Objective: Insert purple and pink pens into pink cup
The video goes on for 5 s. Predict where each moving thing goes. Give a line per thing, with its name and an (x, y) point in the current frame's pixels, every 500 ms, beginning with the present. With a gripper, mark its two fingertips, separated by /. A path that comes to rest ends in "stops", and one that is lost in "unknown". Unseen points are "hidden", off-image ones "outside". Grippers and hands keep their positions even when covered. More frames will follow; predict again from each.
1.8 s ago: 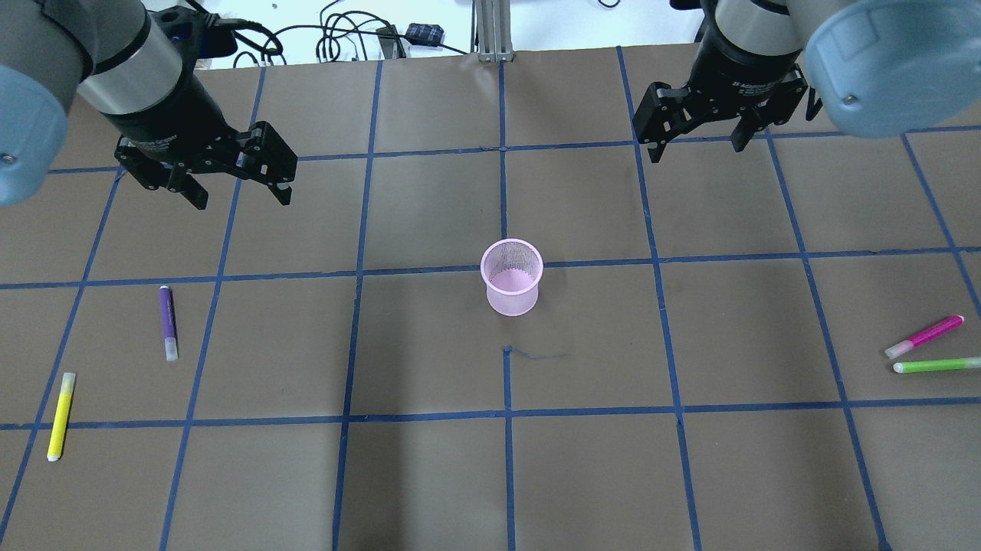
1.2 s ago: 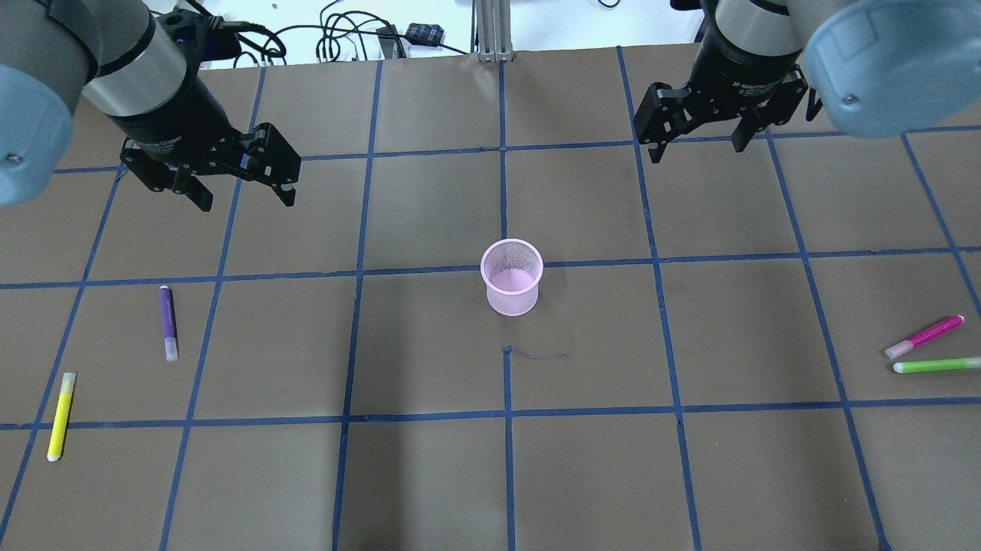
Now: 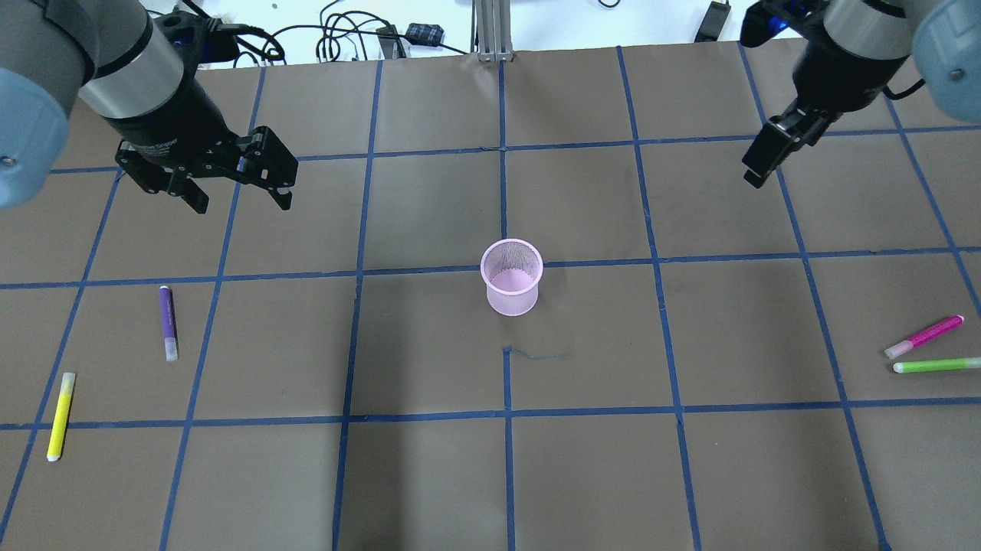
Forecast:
robot's left gripper: (211, 207)/(286, 204) (201, 204)/(277, 202) (188, 209)/(261, 204) (159, 224)/(230, 212) (115, 232)/(181, 212) (94, 261)/(153, 237) (118, 286)/(173, 263) (128, 294)/(181, 273) (139, 297)/(186, 278) (149, 300)/(187, 284) (159, 298)/(181, 289)
robot's right gripper: (756, 182)/(806, 143) (837, 209)/(846, 154) (909, 240)/(882, 181) (958, 291)/(913, 232) (961, 331)/(919, 277) (956, 327)/(919, 280) (945, 323)/(911, 277) (948, 330)/(914, 285) (948, 333)/(917, 293) (944, 337)/(917, 301) (932, 324)/(925, 314)

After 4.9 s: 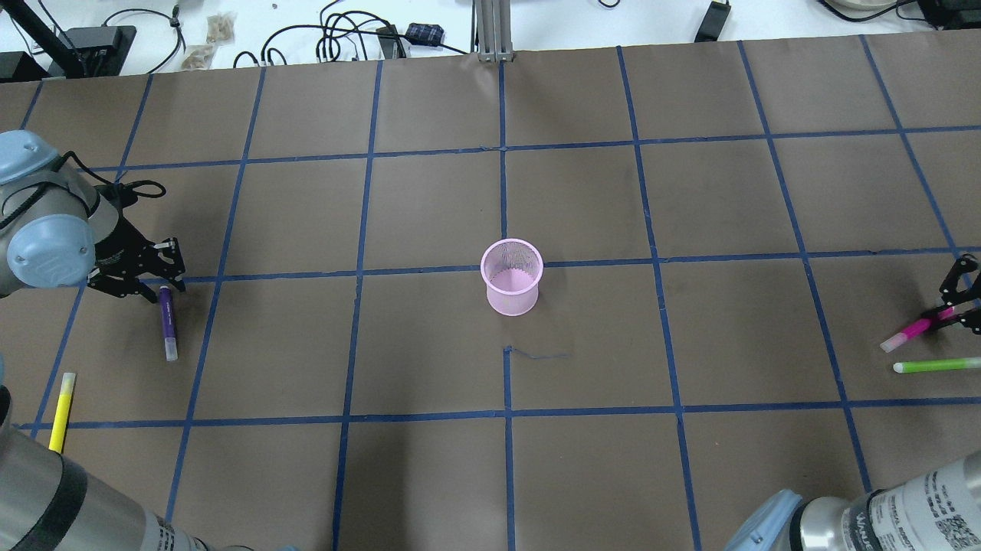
purple pen: (169, 323) (160, 305) (146, 280) (139, 252) (147, 238) (156, 229) (163, 227) (177, 221) (194, 215) (229, 205) (307, 189)
pink pen: (920, 329) (909, 296) (863, 253) (738, 213) (628, 204) (557, 214) hidden hidden hidden hidden hidden
robot's left gripper: (156, 299)/(183, 288) (163, 293)/(172, 289) (133, 253)/(144, 249) (131, 218)/(142, 215) (132, 205)/(143, 202) (146, 195)/(157, 192) (152, 193)/(164, 190) (160, 189)/(171, 186) (184, 178)/(195, 175) (206, 167)/(218, 164) (282, 137)/(293, 134)
robot's right gripper: (932, 325)/(924, 314) (935, 317)/(928, 308) (886, 251)/(880, 241) (755, 207)/(750, 197) (642, 193)/(639, 182) (584, 210)/(581, 199) (559, 237)/(555, 226) (547, 243)/(543, 233) (546, 256)/(528, 205) (586, 216)/(568, 155) (681, 177)/(673, 109)

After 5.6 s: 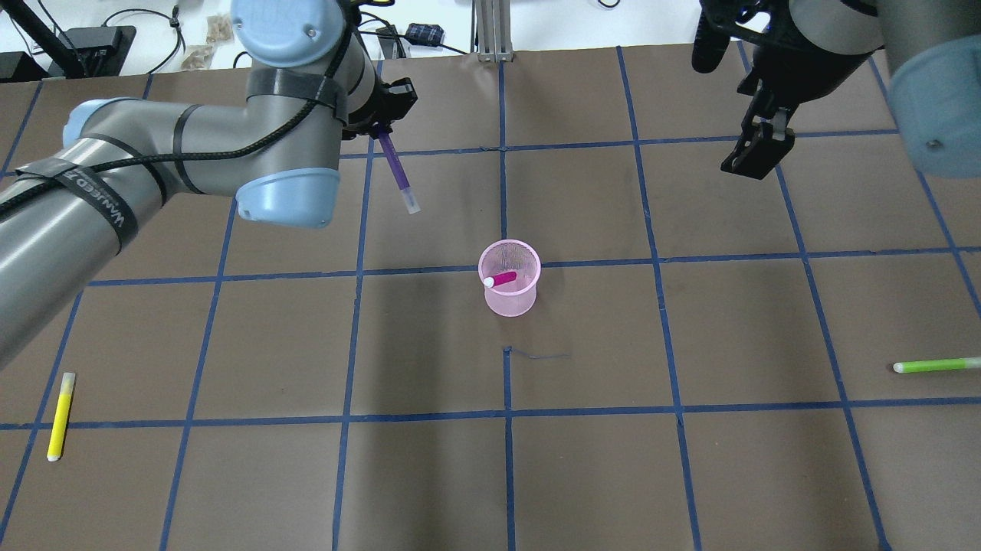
purple pen: (397, 171) hidden hidden hidden hidden hidden hidden (507, 265) stops
robot's left gripper: (377, 132)/(388, 128) (436, 152)/(446, 147) (461, 174)/(471, 168) (476, 194)/(486, 188) (480, 210)/(490, 205) (483, 218)/(502, 209) (470, 219)/(525, 191) (440, 196)/(498, 174) (352, 176)/(418, 166) (254, 191)/(325, 188) (212, 211)/(288, 207)
robot's right gripper: (728, 168)/(745, 97) (726, 189)/(794, 147) (720, 190)/(809, 185) stops

